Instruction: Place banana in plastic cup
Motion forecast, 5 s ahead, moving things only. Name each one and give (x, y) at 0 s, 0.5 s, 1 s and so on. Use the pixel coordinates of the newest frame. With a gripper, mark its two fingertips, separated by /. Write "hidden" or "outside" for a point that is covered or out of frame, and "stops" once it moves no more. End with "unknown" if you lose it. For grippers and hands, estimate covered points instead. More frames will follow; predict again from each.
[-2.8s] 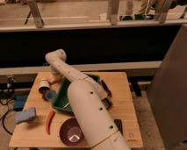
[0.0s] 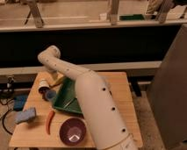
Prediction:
yellow banana: (58, 81) (58, 81) (58, 81) (58, 81) (58, 81) (58, 81) (58, 81) (58, 81) (55, 74) (53, 73) (47, 81)
robot's right gripper: (56, 82)/(48, 70) (53, 79)/(47, 69) (54, 80)/(46, 68) (56, 82)/(49, 69) (58, 84)/(51, 71) (59, 86)/(52, 73) (58, 84)/(55, 78) (57, 81)/(57, 80) (54, 74)/(54, 73) (52, 71)/(51, 70) (47, 80)/(46, 79)

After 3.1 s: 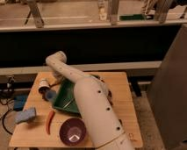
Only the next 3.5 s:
yellow banana: (58, 81) (58, 81) (54, 73) (53, 73) (46, 83) (47, 87) (48, 90) (48, 92)
robot's right gripper: (58, 83)/(56, 78) (57, 80)/(56, 79) (53, 72)/(53, 71) (51, 73)/(50, 72) (46, 81)/(45, 80) (47, 86)/(46, 86) (50, 90)/(46, 88) (57, 95)/(42, 86)

